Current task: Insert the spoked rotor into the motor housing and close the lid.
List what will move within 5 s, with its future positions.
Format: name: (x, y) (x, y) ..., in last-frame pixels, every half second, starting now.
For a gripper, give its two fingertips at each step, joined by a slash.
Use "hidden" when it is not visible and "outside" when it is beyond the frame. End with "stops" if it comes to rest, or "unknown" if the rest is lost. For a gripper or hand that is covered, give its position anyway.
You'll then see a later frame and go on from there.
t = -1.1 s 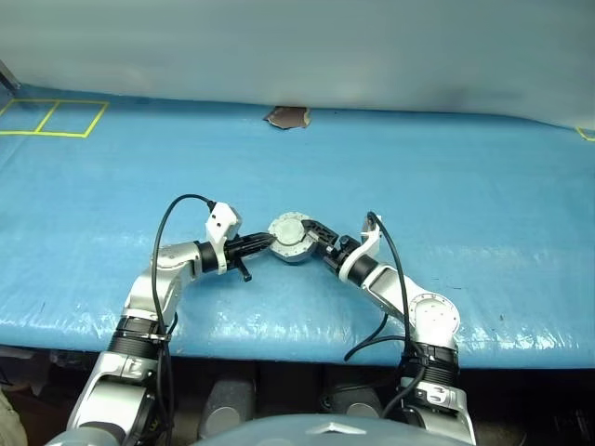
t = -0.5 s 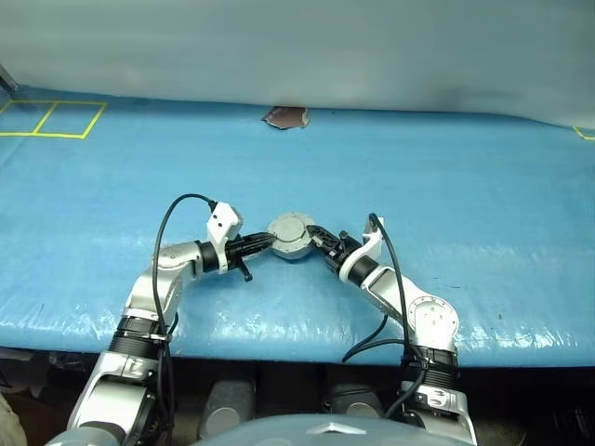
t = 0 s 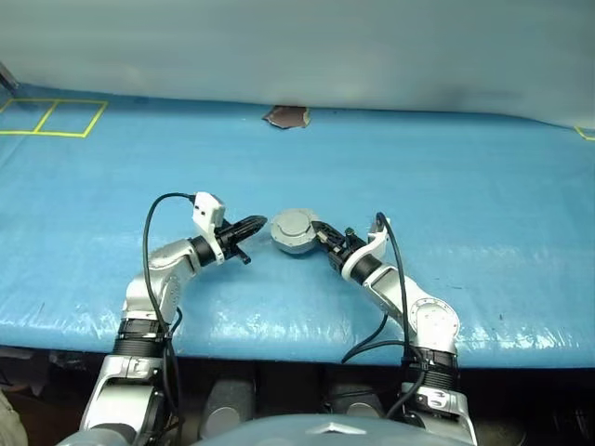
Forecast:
round metal motor housing with lid: (296, 231) (292, 200) (288, 168) (278, 180) (269, 190) (268, 195) (257, 202) (224, 200) (192, 197) (177, 197) (172, 199)
left gripper: (265, 217)/(268, 220) (262, 202)/(265, 210) (259, 187)/(263, 201) (265, 177)/(270, 201) (273, 170)/(273, 196) (273, 173)/(272, 198) (260, 182)/(259, 204) (226, 180)/(227, 201) (193, 177)/(195, 198) (175, 171)/(182, 188) (166, 158)/(183, 165)
right gripper: (311, 221)/(311, 237) (309, 192)/(309, 210) (308, 164)/(306, 183) (297, 173)/(296, 192) (288, 183)/(289, 201) (291, 177)/(294, 196) (306, 167)/(308, 188) (301, 194)/(294, 215) (297, 221)/(279, 242) (297, 229)/(275, 250) (302, 225)/(279, 247)

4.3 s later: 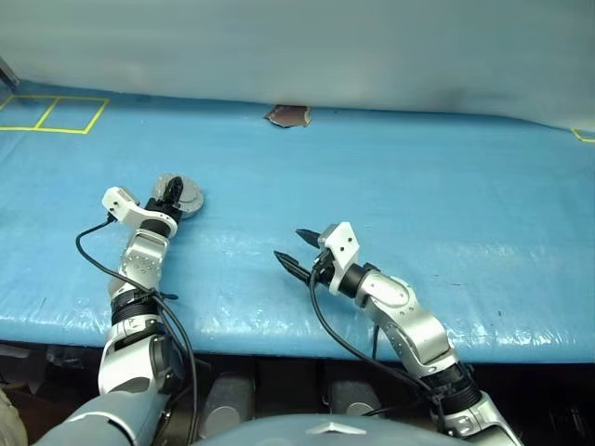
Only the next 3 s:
round metal motor housing with lid: (178, 196) (174, 198) (170, 200) (164, 203) stops
left gripper: (178, 177)/(181, 197) (170, 163)/(183, 174) (161, 149)/(184, 151) (199, 181)/(222, 193) (264, 241)/(277, 278) (262, 239)/(275, 276) (260, 235)/(274, 271)
right gripper: (296, 230)/(273, 251) (300, 227)/(277, 248) (304, 223)/(281, 245) (317, 225)/(294, 247) (334, 229)/(311, 253) (338, 227)/(311, 254) (340, 227)/(312, 254)

